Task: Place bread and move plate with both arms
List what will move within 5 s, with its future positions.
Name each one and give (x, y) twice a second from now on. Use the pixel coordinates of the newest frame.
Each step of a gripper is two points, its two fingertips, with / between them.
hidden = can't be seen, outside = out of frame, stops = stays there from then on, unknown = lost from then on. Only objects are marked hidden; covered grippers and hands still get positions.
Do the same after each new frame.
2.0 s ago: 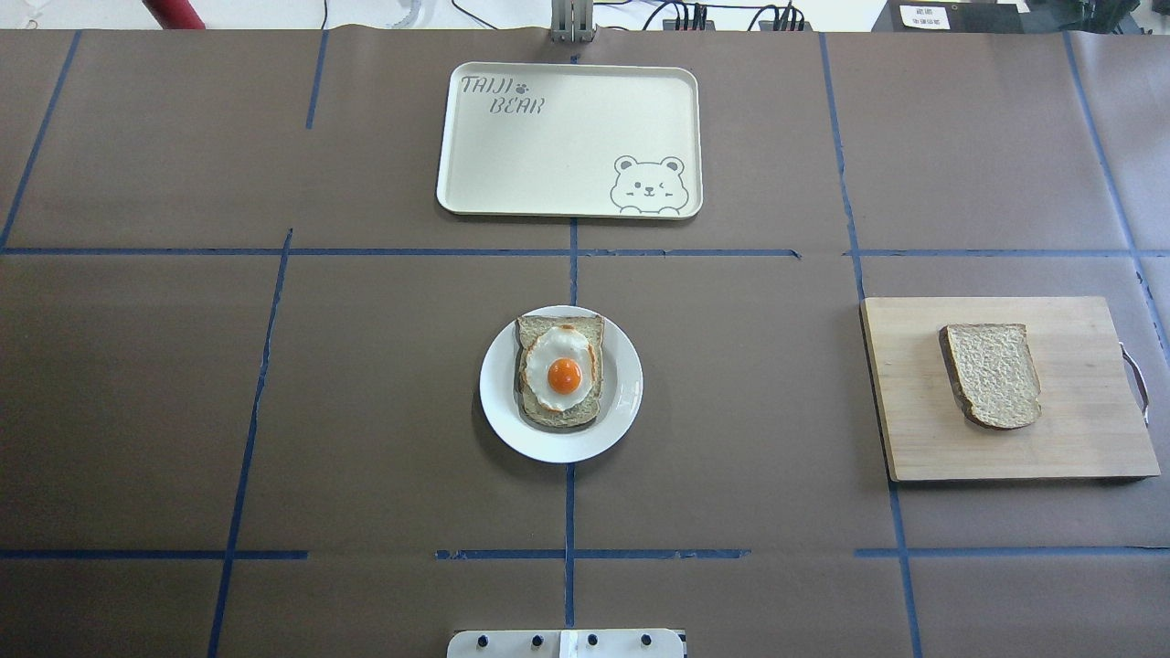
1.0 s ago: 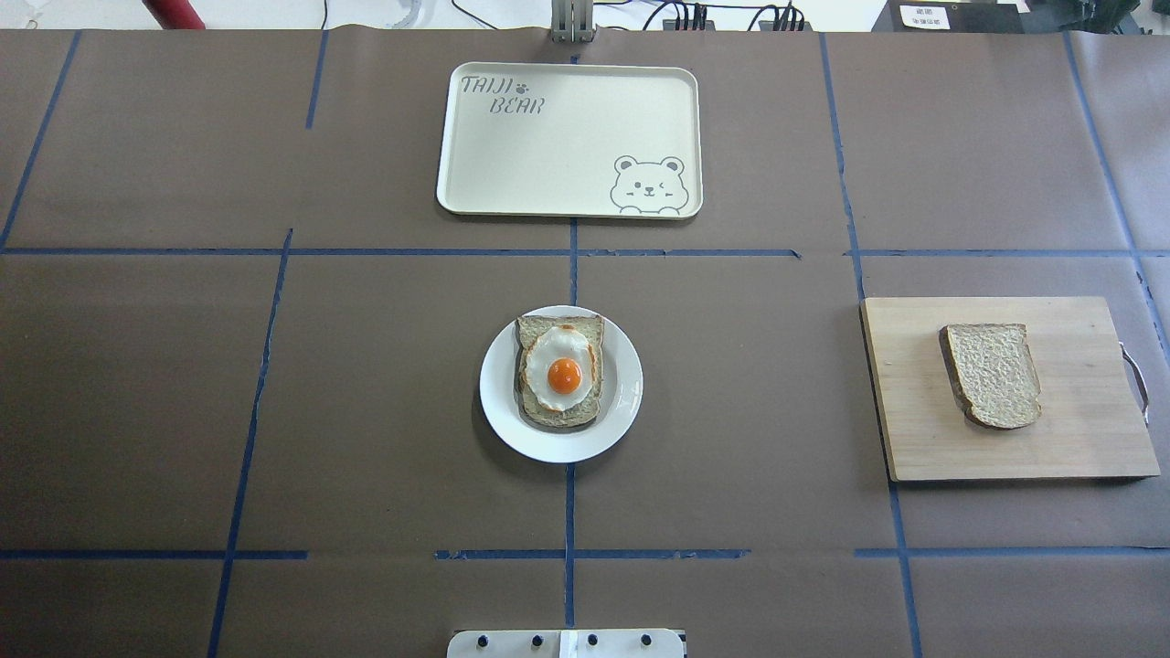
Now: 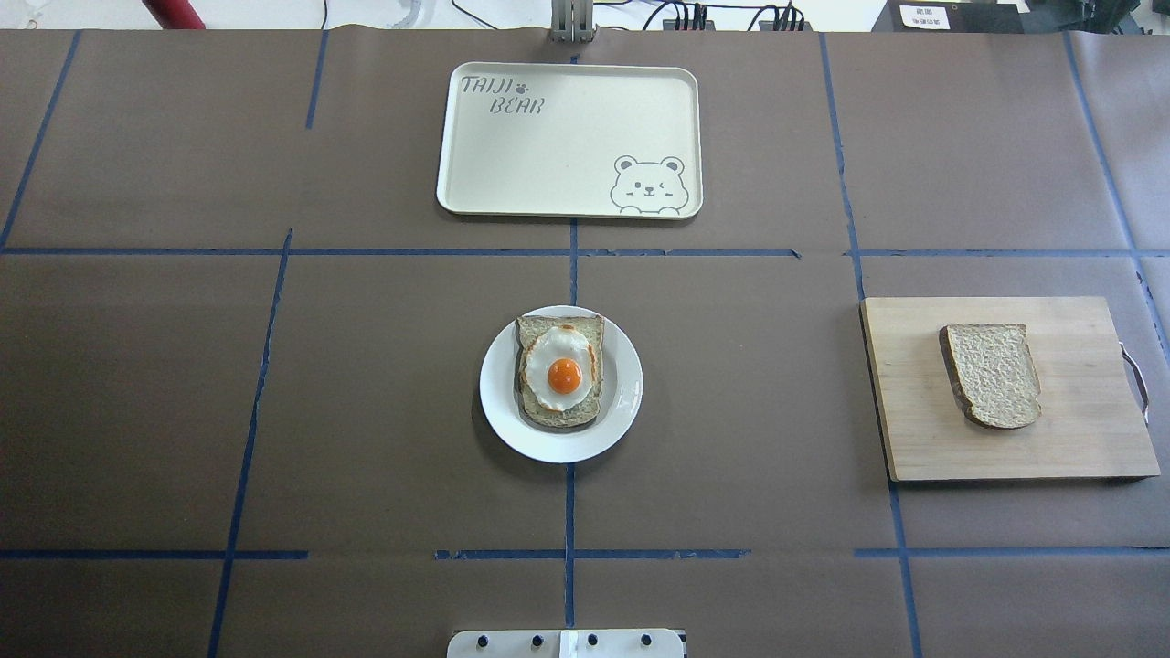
plain bread slice: (991, 375) (991, 375) (991, 375) (991, 375) (991, 375) (986, 375) (981, 375) (965, 374) (948, 372) (930, 370) (879, 330)
robot's right gripper: outside (1106, 322)/(1153, 331) (1035, 341)/(1079, 349) (1019, 367)/(1056, 372) (1008, 376)/(1045, 380) (1006, 380)/(1038, 383) (1002, 384)/(1030, 386) (1002, 397)/(1006, 397) (1004, 401)/(1007, 401) (981, 378)/(982, 378) (932, 335)/(933, 336)

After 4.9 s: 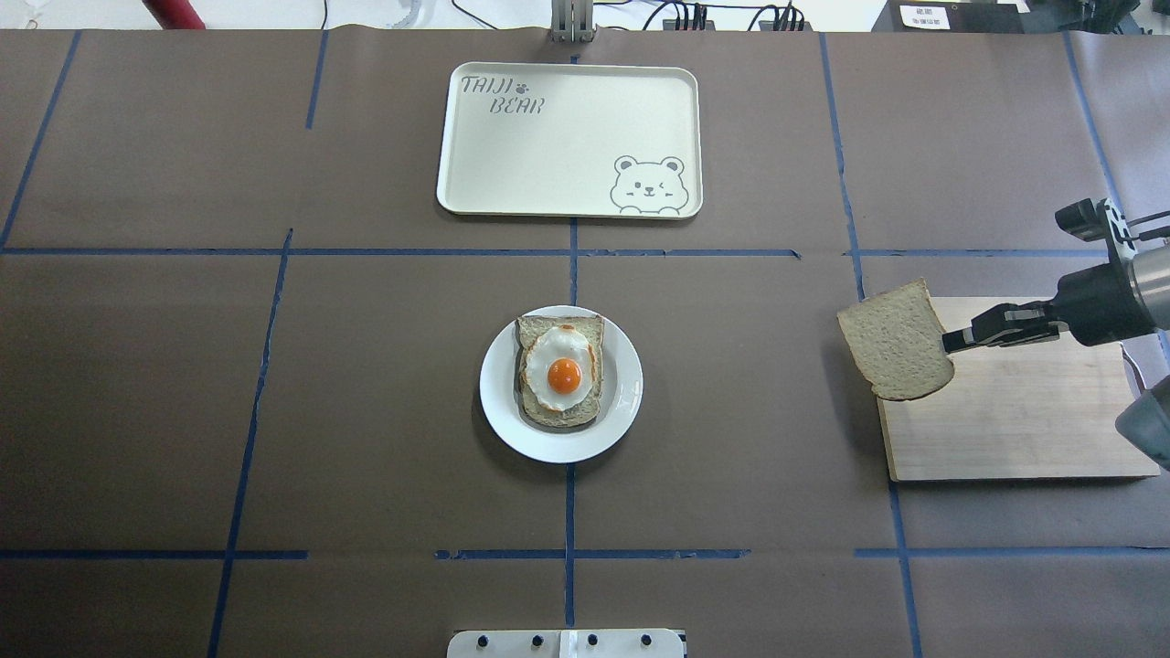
plain bread slice: (896, 340) (806, 283) (673, 298) (559, 325) (555, 355) (561, 368) stops
robot's left gripper: outside outside outside outside outside outside outside outside outside outside/(34, 242) (157, 274)/(210, 268)
robot's right gripper: (944, 345)/(945, 345) (844, 281)/(845, 281) (673, 288)/(675, 289) (591, 336)/(593, 336) (587, 371)/(588, 371) (600, 382)/(601, 382) (595, 363)/(635, 372) (703, 285)/(771, 289) (958, 220)/(1023, 203) outside outside

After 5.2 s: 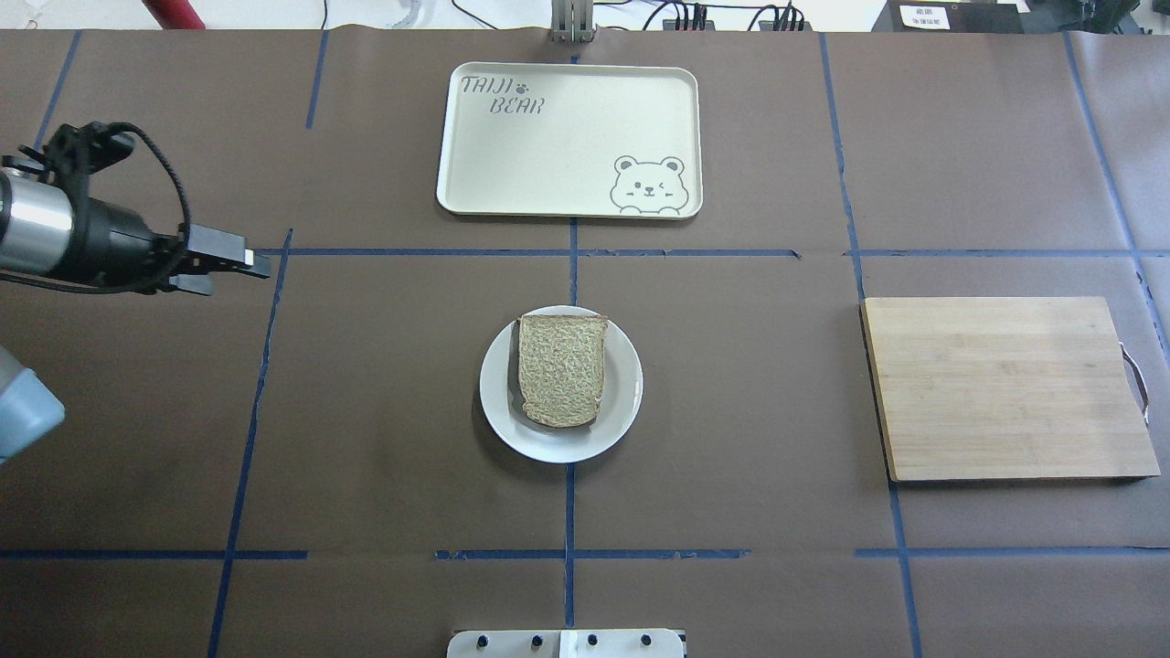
plain bread slice: (561, 369) (561, 369) (561, 369) (561, 369) (561, 369) (569, 366) (570, 366) (573, 366) (583, 366) (581, 307) (572, 207)
round white plate: (561, 384) (561, 384) (561, 384) (561, 384) (561, 384) (569, 382) (570, 382) (572, 382) (579, 383) (578, 326) (571, 228)
brown-crusted bread slice: (559, 371) (559, 371) (559, 371) (559, 371) (559, 371) (567, 369) (569, 369) (570, 369) (577, 371) (574, 315) (566, 218)
robot's left gripper: (233, 284)/(285, 268) (399, 340)/(442, 311) (476, 387)/(514, 358) (485, 393)/(520, 367) (493, 395)/(525, 372) (508, 389)/(518, 382) (507, 394)/(517, 387) (515, 398)/(521, 393) (527, 397)/(529, 396) (525, 355)/(526, 353) (524, 228)/(525, 226)

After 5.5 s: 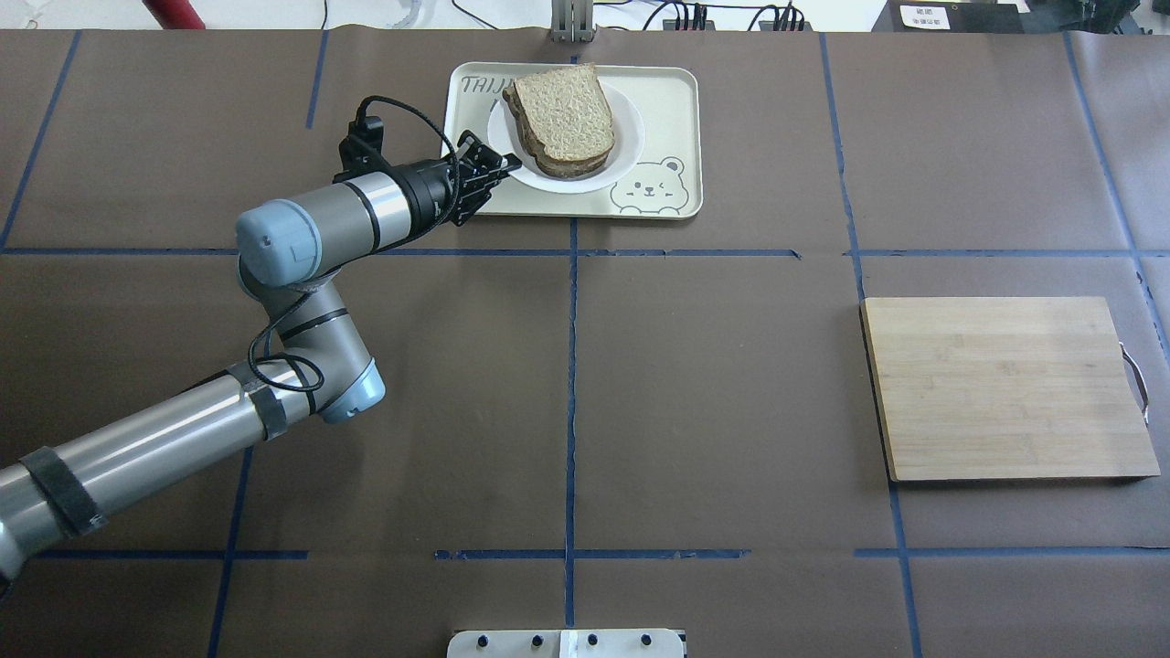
robot's left gripper: (530, 155)/(531, 152) (546, 144)/(547, 141) (541, 150)/(547, 139) (469, 156)/(508, 114) (344, 150)/(406, 139) (155, 116)/(223, 140) outside outside outside stops

